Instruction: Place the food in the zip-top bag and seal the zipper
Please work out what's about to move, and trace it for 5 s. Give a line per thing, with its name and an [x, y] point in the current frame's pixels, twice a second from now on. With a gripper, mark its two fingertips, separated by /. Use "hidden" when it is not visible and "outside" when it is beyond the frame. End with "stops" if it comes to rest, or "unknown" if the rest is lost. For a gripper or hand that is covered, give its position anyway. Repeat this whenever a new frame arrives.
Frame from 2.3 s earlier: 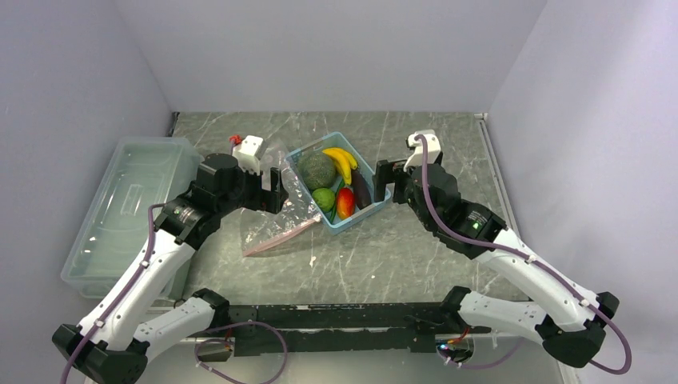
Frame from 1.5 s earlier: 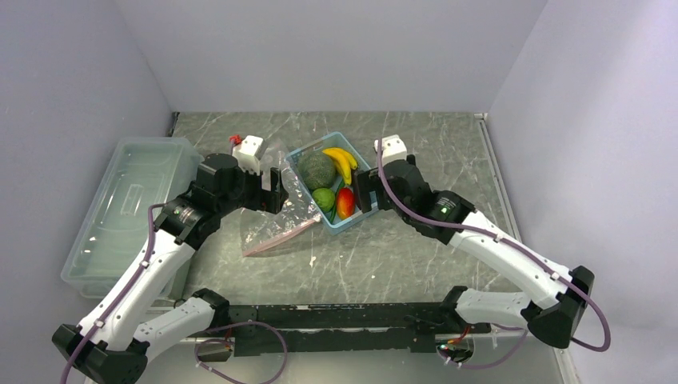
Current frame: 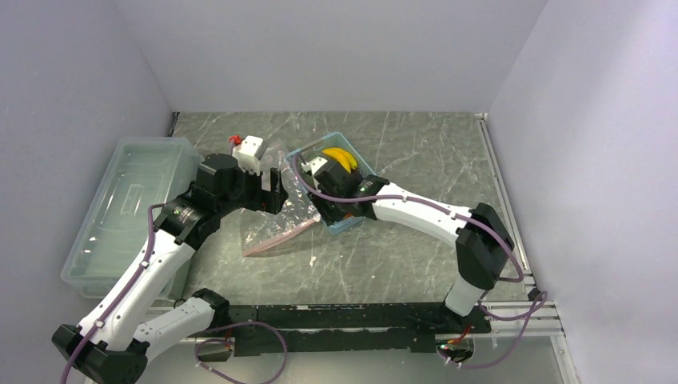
light blue plastic basket: [339, 181] [339, 181] [340, 181] [344, 182] [359, 184] [392, 188] [401, 190] stops
dark green melon: [318, 171] [318, 171] [319, 171] [323, 171] [338, 171] [375, 171] [384, 172] stops
yellow bananas: [342, 163] [342, 163] [342, 163] [346, 163] [363, 165] [402, 170] [412, 173] stops
small light green round fruit: [324, 198] [324, 198] [324, 198] [328, 198] [342, 199] [374, 200] [382, 202] stops
red-orange mango: [345, 203] [345, 203] [345, 203] [349, 204] [363, 206] [393, 210] [401, 213] stops
purple eggplant: [360, 189] [360, 189] [361, 189] [365, 189] [381, 192] [412, 199] [420, 203] stops
robot's right gripper: [323, 218]/[333, 210] [324, 222]/[331, 216] [326, 221]/[327, 219] [332, 219]/[332, 219] [348, 219]/[348, 219] [371, 216]/[371, 216] [380, 222]/[380, 222] [376, 222]/[384, 221] [359, 209]/[373, 208] [326, 222]/[342, 222] [302, 227]/[318, 231]

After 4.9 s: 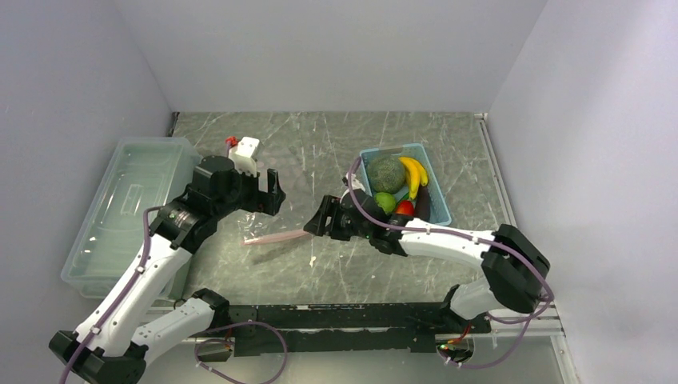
clear zip-top bag with pink zipper: [280, 193] [280, 193] [280, 193] [277, 191] [273, 188] [267, 184] [261, 180] [253, 176] [249, 175] stops
robot's right gripper: [305, 227]/[322, 230] [289, 234]/[304, 240] [278, 232]/[293, 239] [279, 227]/[293, 234] [287, 216]/[299, 223] [292, 203]/[300, 207] [290, 194]/[293, 197] [287, 186]/[287, 186] [290, 186]/[293, 189] [289, 186]/[295, 193] [287, 190]/[293, 198]

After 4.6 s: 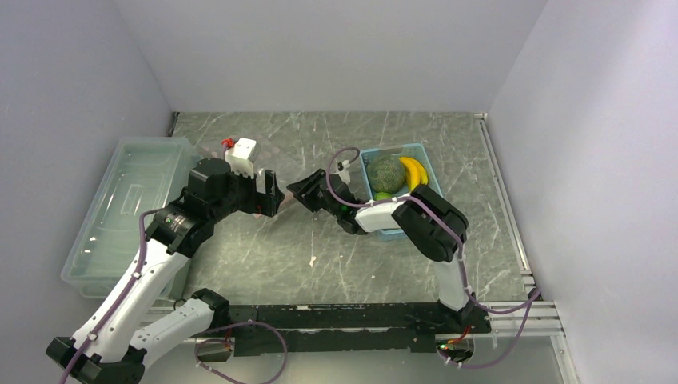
clear zip-top bag with pink zipper: [249, 175] [247, 174] [241, 171] [238, 169] [244, 168] [257, 168] [269, 167] [276, 170] [287, 173] [292, 177] [292, 178]
robot's left gripper: [253, 187]/[283, 195] [253, 187]/[284, 195] [254, 187]/[284, 196] [254, 187]/[284, 196] [254, 187]/[284, 196] [257, 188]/[287, 198] [258, 191]/[285, 200] [263, 199]/[288, 207] [284, 199]/[307, 209] [286, 192]/[306, 200] [287, 190]/[303, 195]
robot's right gripper: [289, 187]/[295, 194] [286, 189]/[292, 197] [280, 183]/[285, 191] [275, 181]/[280, 188] [277, 180]/[277, 180] [284, 175]/[284, 175] [291, 169]/[291, 169] [298, 173]/[298, 173] [305, 173]/[305, 173] [311, 177]/[311, 177] [310, 182]/[310, 182]

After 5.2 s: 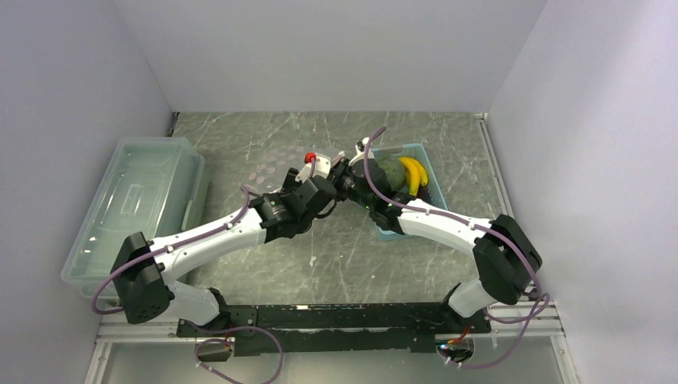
robot's left gripper: [289, 190]/[303, 194] [298, 190]/[298, 190] [296, 188]/[296, 188] [295, 190]/[295, 190] [296, 193]/[296, 193] [298, 196]/[298, 196] [299, 195]/[299, 195] [291, 195]/[301, 198] [295, 186]/[306, 189] [298, 184]/[307, 188] [301, 178]/[301, 178]
robot's right gripper: [310, 181]/[310, 181] [309, 182]/[309, 182] [313, 177]/[318, 180] [327, 180]/[336, 185] [324, 190]/[335, 196] [319, 188]/[328, 193] [320, 191]/[321, 192] stops

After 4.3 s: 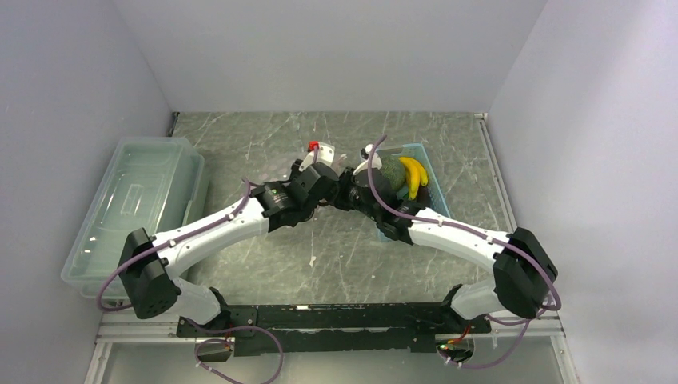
clear zip-top bag with pink zipper: [295, 181] [296, 181] [298, 181] [298, 183] [298, 186] [299, 188] [300, 189] [299, 190] [298, 192] stops
robot's left gripper: [297, 184]/[307, 188] [302, 182]/[303, 182] [297, 172]/[297, 172] [286, 168]/[286, 168] [283, 171]/[283, 171] [285, 171]/[285, 171] [286, 172]/[286, 172] [285, 175]/[285, 175] [286, 177]/[286, 177] [287, 180]/[287, 180] [288, 187]/[288, 187]
robot's right gripper: [320, 190]/[320, 190] [322, 193]/[322, 193] [325, 193]/[325, 193] [330, 203]/[330, 203] [330, 210]/[330, 210] [333, 215]/[333, 215] [334, 216]/[335, 216] [340, 208]/[351, 208] [367, 187]/[384, 188] [397, 183]/[419, 184] [406, 196]/[430, 198]

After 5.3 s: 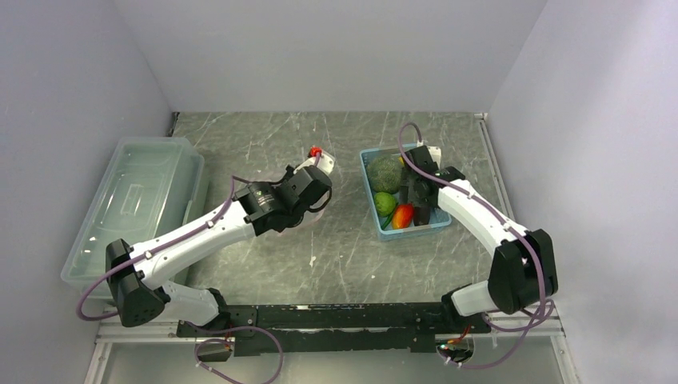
purple eggplant: [423, 205] [422, 204] [423, 201] [429, 192] [425, 191] [412, 194] [404, 190] [402, 194] [403, 205] stops
robot's right gripper: [410, 201]/[433, 203] [413, 209]/[434, 211] [417, 211]/[432, 213] [424, 194]/[440, 198] [425, 188]/[440, 193] [408, 201]/[423, 202] [400, 197]/[415, 195] [395, 197]/[413, 195] [393, 177]/[420, 175] [407, 171]/[423, 171] [412, 169]/[422, 171]

